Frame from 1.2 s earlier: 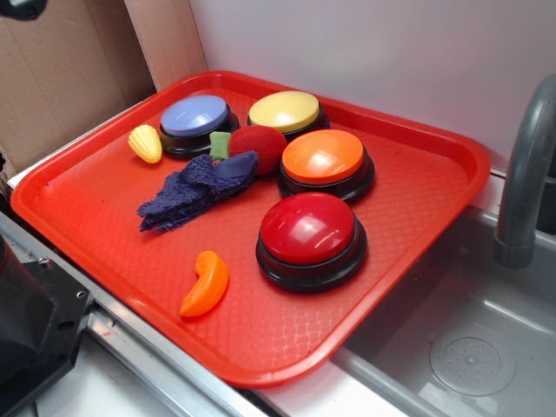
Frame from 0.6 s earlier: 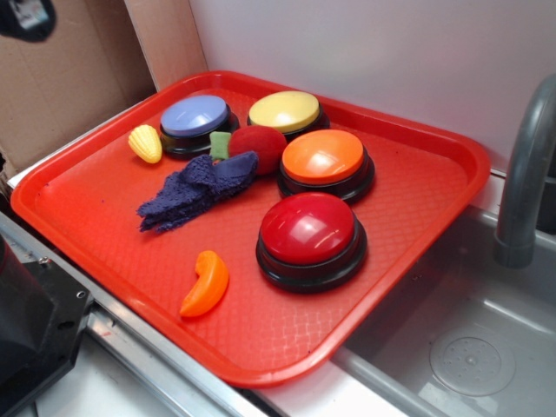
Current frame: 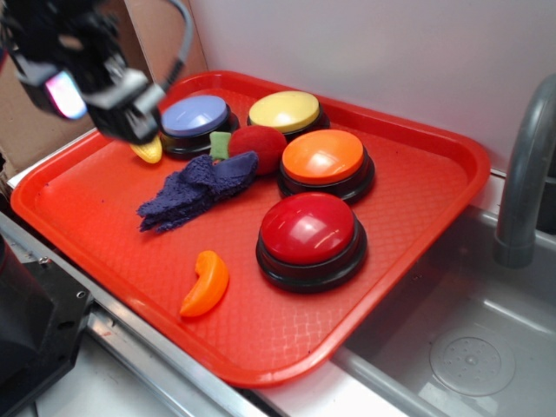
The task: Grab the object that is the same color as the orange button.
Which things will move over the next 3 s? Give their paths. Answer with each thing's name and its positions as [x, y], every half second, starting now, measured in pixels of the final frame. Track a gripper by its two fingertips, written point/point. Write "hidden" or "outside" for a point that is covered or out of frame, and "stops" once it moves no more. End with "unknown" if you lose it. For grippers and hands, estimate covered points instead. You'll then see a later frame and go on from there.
orange toy fruit slice: [208, 284] [208, 284] [208, 284] [208, 284] [207, 284] [202, 282] [192, 275]
robot's right gripper: [85, 119]/[141, 135] [142, 201]/[205, 218] [172, 263]/[232, 283] [185, 293]/[243, 313] [199, 300]/[238, 313] [203, 301]/[234, 312] [184, 259]/[216, 269]

